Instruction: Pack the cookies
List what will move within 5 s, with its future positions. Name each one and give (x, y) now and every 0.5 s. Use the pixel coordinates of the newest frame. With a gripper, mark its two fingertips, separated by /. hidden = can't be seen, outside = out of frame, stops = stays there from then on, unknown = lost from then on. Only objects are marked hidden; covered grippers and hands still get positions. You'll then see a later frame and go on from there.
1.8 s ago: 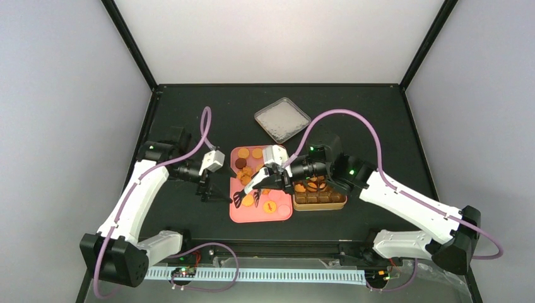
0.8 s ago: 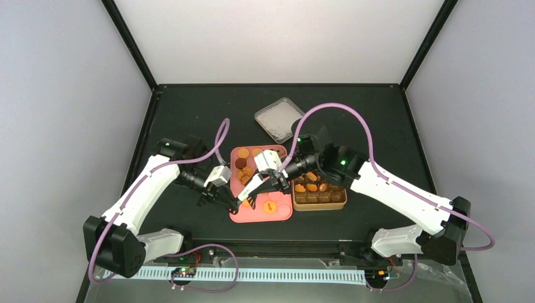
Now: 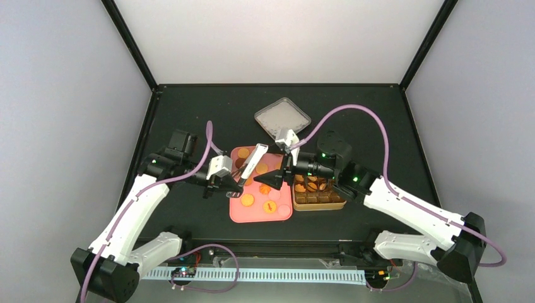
white-handled metal tongs: (249, 168) (249, 168) (249, 168) (254, 170) (259, 172) (266, 174) (267, 175) (267, 174) (270, 169) (303, 168) (334, 170)
left gripper: (243, 186)/(241, 192) (244, 186)/(242, 192) (245, 186)/(242, 192) (242, 180)/(241, 192) (238, 173)/(240, 192) (231, 172)/(233, 187) (228, 172)/(230, 184) stops
right gripper: (253, 178)/(267, 151) (244, 177)/(256, 157) (246, 170)/(254, 161) (249, 172)/(257, 165) (253, 173)/(261, 168) (258, 176)/(267, 173) (259, 177)/(269, 175) (259, 177)/(269, 175) (263, 172)/(272, 170) (297, 171)/(306, 169) (328, 173)/(337, 171)

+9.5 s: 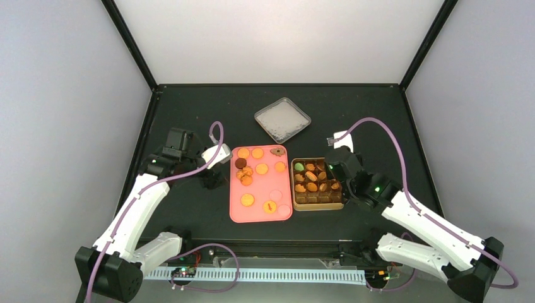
white-handled metal tongs: (334, 167) (332, 168) (328, 155) (280, 154) (247, 152) (241, 156) (242, 163) (246, 166) (246, 167) (252, 164) (266, 159)
round orange cookie: (247, 180) (247, 180) (247, 180) (247, 180) (247, 180) (247, 180) (247, 181) (249, 182) (250, 183) (255, 180) (265, 174)
left gripper: (227, 171)/(228, 182) (227, 171)/(228, 182) (223, 169)/(224, 180) (212, 162)/(209, 173) stops
right gripper: (329, 168)/(338, 167) (326, 170)/(335, 168) (323, 158)/(332, 158) (276, 153)/(285, 155) (242, 150)/(251, 152) (236, 155)/(246, 156) (237, 162)/(246, 162) (241, 166)/(250, 165) (241, 167)/(251, 166) (247, 164)/(256, 164) (260, 158)/(270, 161)

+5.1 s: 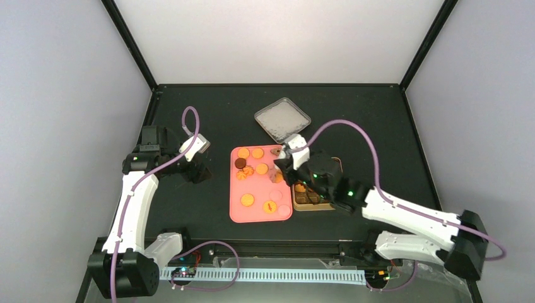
white-handled metal tongs: (280, 163) (291, 169) (303, 174) (305, 169) (306, 163) (308, 167) (307, 166) (301, 160) (302, 163) (306, 169) (306, 166)
round orange cookie: (278, 177) (289, 183) (300, 189) (302, 190) (301, 190) (301, 190) (301, 190) (301, 190) (301, 191) (301, 195) (301, 196)
right gripper: (274, 162)/(283, 165) (286, 169)/(295, 171) (298, 176)/(307, 177) (301, 169)/(309, 172) (302, 162)/(310, 165) (303, 166)/(312, 168) (303, 164)/(312, 166) (298, 157)/(307, 159) (298, 161)/(307, 162) (302, 165)/(311, 168) (302, 163)/(310, 165)

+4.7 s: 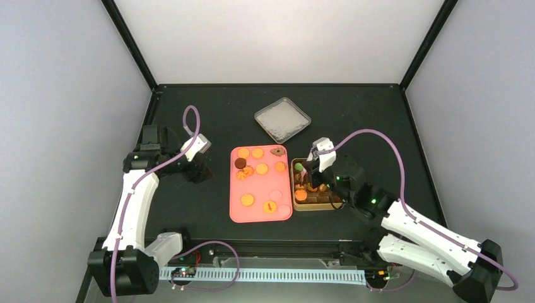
white-handled metal tongs: (307, 169) (305, 164) (291, 157) (251, 150) (239, 151) (239, 154) (247, 152) (274, 152) (313, 163) (322, 168) (324, 171)
orange flower-shaped cookie: (248, 171) (248, 171) (248, 171) (248, 171) (248, 171) (248, 171) (252, 169) (273, 171) (306, 183) (312, 188) (313, 192)
right gripper: (303, 166)/(311, 168) (302, 161)/(310, 163) (288, 155)/(296, 157) (247, 147)/(256, 148) (234, 148)/(243, 149) (235, 151)/(243, 151) (242, 149)/(251, 150) (270, 149)/(278, 152) (309, 161)/(317, 165) (317, 167)/(326, 170) (320, 170)/(328, 173)

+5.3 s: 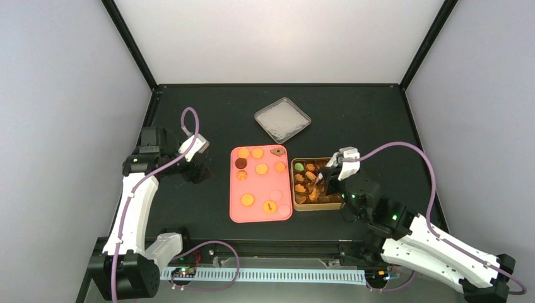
white-handled metal tongs: (325, 172) (329, 173) (326, 172) (323, 173) (319, 173) (314, 171) (319, 165) (322, 169) (321, 171) (313, 169) (310, 168)
right gripper: (322, 172)/(330, 174) (324, 172)/(333, 174) (322, 171)/(331, 173) (319, 171)/(327, 173) (315, 172)/(324, 173) (309, 170)/(319, 171) (315, 164)/(323, 167) (318, 169)/(326, 171) (316, 170)/(325, 172) (309, 168)/(318, 169) (305, 167)/(314, 167)

